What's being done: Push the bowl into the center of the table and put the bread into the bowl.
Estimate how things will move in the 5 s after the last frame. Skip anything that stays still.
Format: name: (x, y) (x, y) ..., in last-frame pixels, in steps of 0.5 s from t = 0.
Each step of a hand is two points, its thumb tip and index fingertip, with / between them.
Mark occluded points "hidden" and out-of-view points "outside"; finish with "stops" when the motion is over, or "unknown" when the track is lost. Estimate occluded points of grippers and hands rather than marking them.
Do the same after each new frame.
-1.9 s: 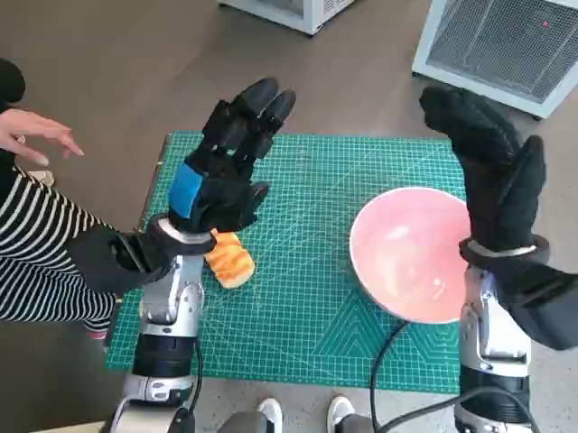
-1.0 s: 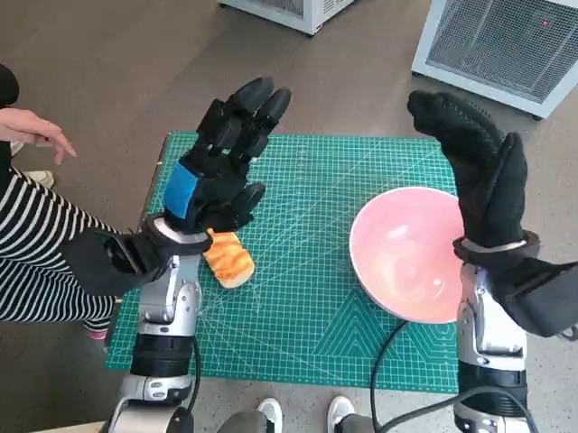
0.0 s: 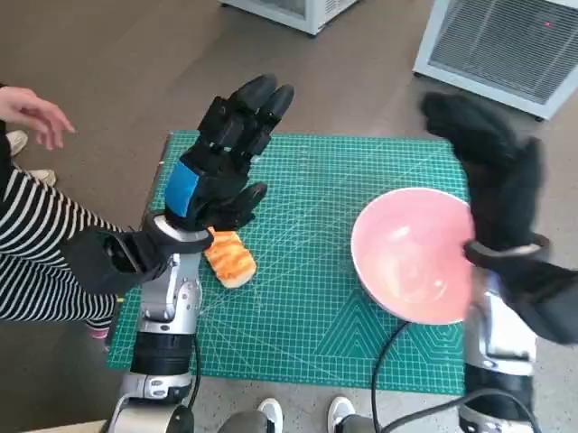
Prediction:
pink bowl: (423, 254) (423, 254) (423, 254) (423, 254) (417, 249) (390, 233) (365, 223) (352, 221) (345, 221) (338, 222) (335, 222)
left robot hand: (264, 187)/(272, 78) (261, 187)/(268, 80) (260, 188)/(267, 80) (263, 188)/(268, 79) (262, 188)/(266, 78) (255, 192)/(258, 82) (250, 195)/(249, 86) (249, 196)/(246, 87) (248, 196)/(244, 89) (247, 197)/(243, 90) (242, 193)/(237, 86)
right robot hand: (533, 140)/(427, 97) outside outside (576, 230)/(553, 207) (553, 217)/(512, 195) (524, 190)/(479, 169) (500, 167)/(453, 148) (485, 158)/(438, 141) (475, 156)/(428, 141) (465, 154)/(418, 140) (478, 140)/(429, 120)
human hand on the left: (45, 132)/(74, 131) (36, 144)/(68, 139) (33, 152)/(61, 151) (29, 162)/(51, 168) (23, 166)/(48, 169) (10, 173)/(32, 179) outside outside outside outside outside

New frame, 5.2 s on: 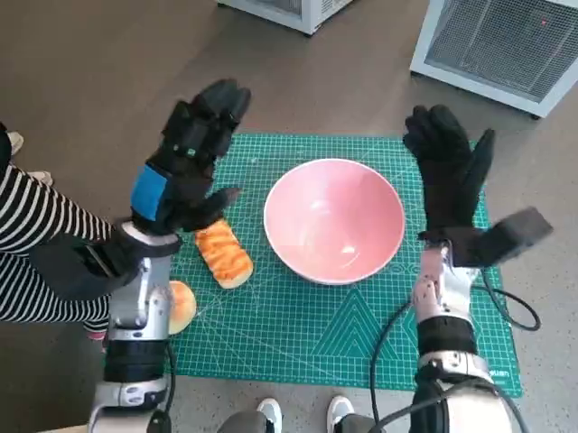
long striped bread: (225, 253) (225, 253) (225, 253) (225, 253) (225, 253) (227, 250) (230, 246) (231, 244) (231, 218) (230, 186) (273, 175)
left robot hand: (238, 191)/(233, 83) (228, 179)/(226, 69) (236, 206)/(257, 102) (207, 231)/(256, 146) (190, 253)/(251, 194) (196, 265)/(258, 224) (205, 265)/(263, 238) (211, 262)/(261, 241) (211, 239)/(265, 215) (210, 210)/(270, 180) (252, 199)/(315, 170)
right robot hand: (490, 131)/(438, 106) (480, 139)/(397, 104) (498, 151)/(406, 111) (509, 159)/(415, 117) (517, 161)/(421, 119) (519, 162)/(422, 121) (520, 166)/(422, 125) (525, 174)/(425, 131) (526, 177)/(426, 134) stops
human hand on the left: outside outside outside outside outside outside (18, 180)/(32, 179) (38, 158)/(48, 156) (30, 149)/(43, 144) (16, 145)/(32, 135) (18, 152)/(33, 148)

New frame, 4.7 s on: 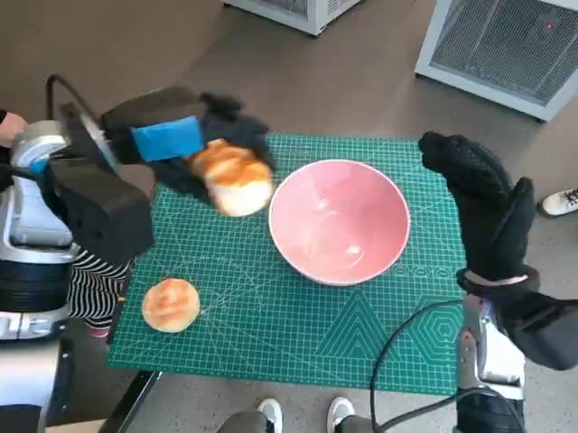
long striped bread: (230, 173) (302, 177) (332, 197) (332, 212) (337, 215) (345, 215) stops
left robot hand: (210, 198)/(272, 167) (280, 200)/(343, 172) (309, 214)/(368, 192) (307, 221)/(370, 201) (272, 216)/(340, 176) (229, 208)/(303, 143) (165, 242)/(236, 176) (129, 285)/(201, 222) (124, 313)/(197, 251) (136, 321)/(202, 266) (150, 320)/(207, 279)
right robot hand: (526, 180)/(426, 137) (523, 181)/(425, 138) (527, 187)/(430, 142) (533, 191)/(437, 143) (533, 193)/(438, 143) (532, 194)/(436, 143) (526, 196)/(431, 147) (530, 191)/(433, 143) (527, 190)/(430, 145) (528, 190)/(431, 145) (532, 190)/(433, 146)
human hand on the left: (11, 143)/(27, 132) (22, 159)/(36, 160) (22, 163)/(32, 152) (25, 163)/(35, 149) (29, 160)/(40, 147) (34, 157)/(45, 144) (34, 149)/(47, 138) (33, 160)/(48, 142) (27, 162)/(46, 142) stops

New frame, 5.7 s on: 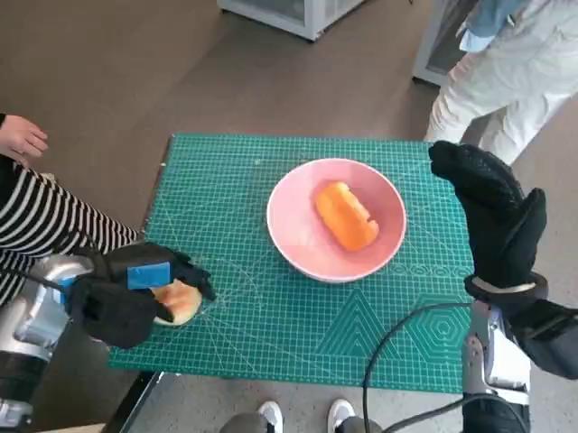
long striped bread: (345, 215) (345, 215) (345, 215) (345, 215) (345, 215) (345, 215) (331, 224) stops
round bread bun: (173, 300) (217, 256) (261, 213) (323, 189) (341, 193) (323, 219) (312, 242) (310, 247) stops
left robot hand: (171, 318)/(213, 297) (214, 278)/(256, 260) (258, 237)/(298, 223) (317, 214)/(355, 204) (340, 214)/(374, 206) (323, 220)/(371, 207) (319, 208)/(370, 156) (304, 189)/(337, 109) (286, 169)/(296, 63) (271, 159)/(271, 44) (268, 161)/(267, 47)
right robot hand: (537, 190)/(437, 146) (537, 187)/(437, 143) (536, 184)/(436, 141) (537, 184)/(438, 141) (549, 188)/(449, 140) (548, 189)/(452, 139) (535, 184)/(440, 137) (537, 163)/(437, 116) (544, 137)/(436, 91) (543, 126)/(433, 82) (539, 125)/(430, 83)

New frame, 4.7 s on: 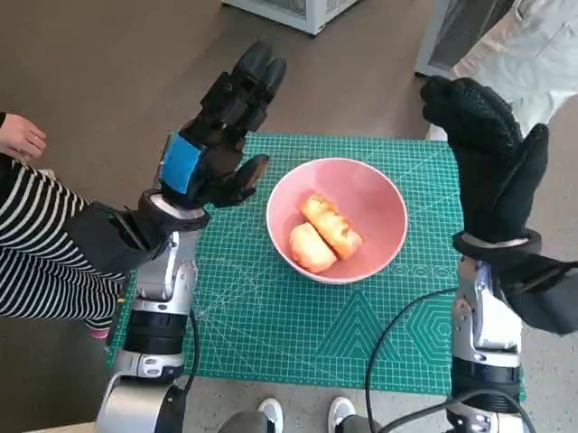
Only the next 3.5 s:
left robot hand: (266, 158)/(266, 43) (269, 163)/(268, 50) (271, 166)/(269, 53) (270, 170)/(267, 57) (270, 170)/(267, 58) (270, 171)/(266, 60) (269, 174)/(266, 62) (266, 176)/(263, 65)
human hand on the left: (27, 163)/(46, 143) (28, 168)/(48, 147) (32, 176)/(51, 157) (33, 180)/(53, 161) (32, 179)/(53, 161) (31, 179)/(52, 161) (31, 178)/(51, 161) (32, 177)/(51, 167)

